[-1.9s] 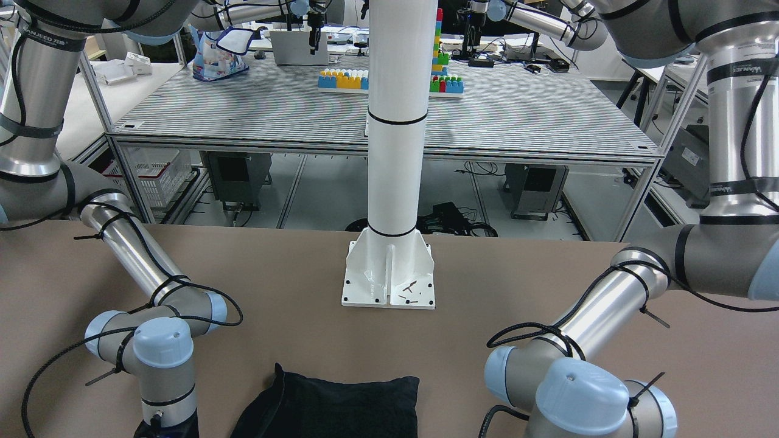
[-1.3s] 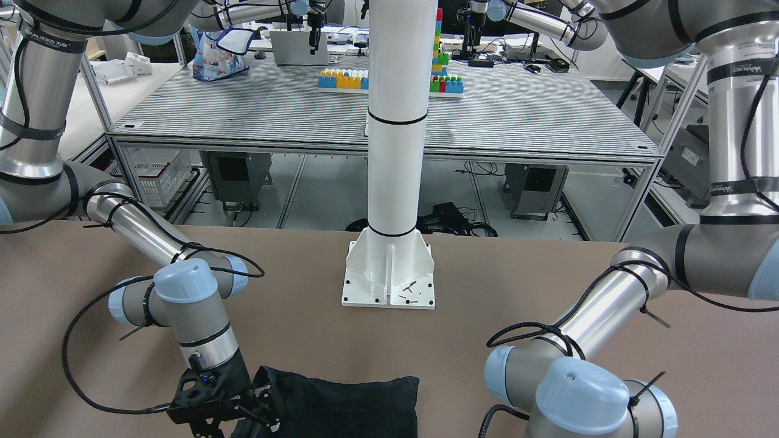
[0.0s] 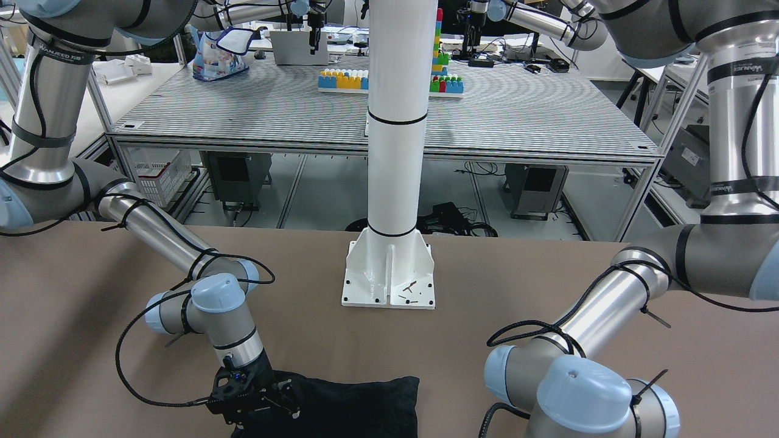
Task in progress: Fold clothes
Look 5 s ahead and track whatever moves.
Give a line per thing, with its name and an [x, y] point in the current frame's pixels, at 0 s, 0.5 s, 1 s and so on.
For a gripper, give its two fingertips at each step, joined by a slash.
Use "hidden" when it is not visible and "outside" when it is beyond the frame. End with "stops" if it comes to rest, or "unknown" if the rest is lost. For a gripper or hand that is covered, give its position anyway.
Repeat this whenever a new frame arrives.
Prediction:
left gripper: [296, 415]/[241, 427] [299, 394]/[254, 411] [296, 392]/[255, 410] [290, 407]/[249, 421] [288, 426]/[248, 432] [283, 429]/[245, 435] [275, 416]/[239, 431] [274, 406]/[240, 424] [284, 401]/[252, 410] [294, 396]/[264, 397] [300, 388]/[271, 390]

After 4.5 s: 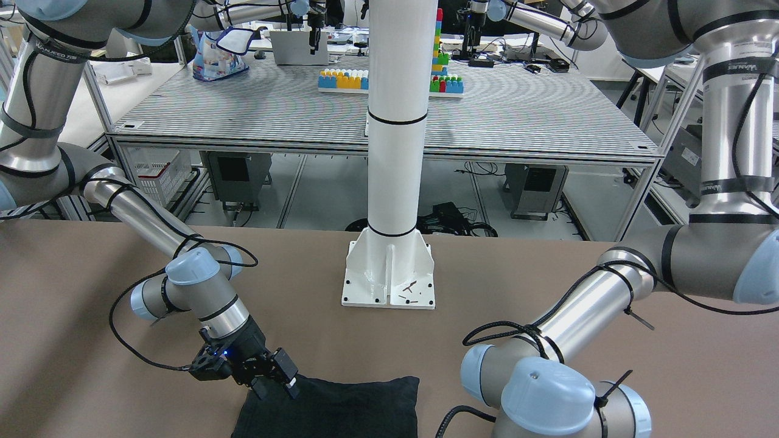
black cloth: [330, 410] [333, 410] [335, 409] [338, 409] [342, 409] [345, 409] stops
left gripper: [295, 395]/[264, 397] [300, 388]/[271, 390] [306, 381]/[278, 384] [308, 377]/[287, 381] [306, 381]/[299, 384] [313, 385]/[307, 387] [315, 386]/[309, 388] stops
right gripper: outside outside outside outside outside outside [388, 431]/[428, 433] [397, 418]/[435, 420] [408, 402]/[442, 404] [416, 389]/[447, 392] [413, 387]/[444, 393]

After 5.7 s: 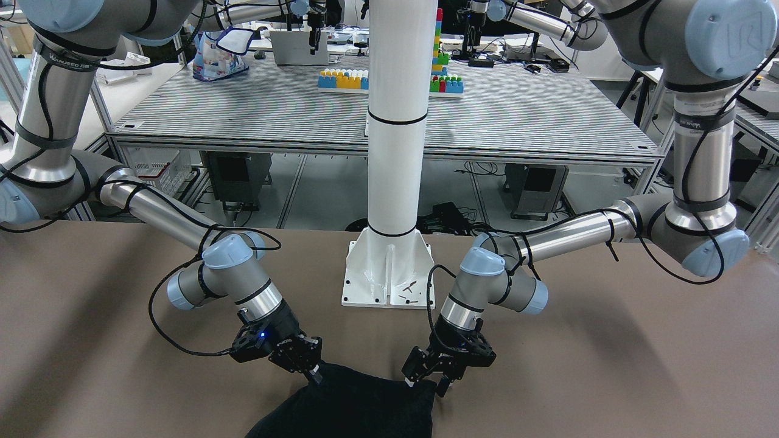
black cloth: [348, 406] [348, 406] [348, 406] [349, 403] [350, 398] [351, 393] [345, 400] [331, 417] [327, 423] stops
left gripper: [319, 382]/[313, 384] [319, 382]/[313, 384] [319, 382]/[313, 384] [318, 375]/[312, 378] [316, 364]/[310, 367] [315, 353]/[309, 357] [304, 366]/[297, 370] [284, 400]/[277, 403] outside outside outside
right gripper: [409, 384]/[439, 394] [413, 385]/[433, 392] [416, 386]/[427, 389] [416, 383]/[423, 386] [414, 379]/[421, 382] [412, 374]/[419, 378] outside outside outside outside outside

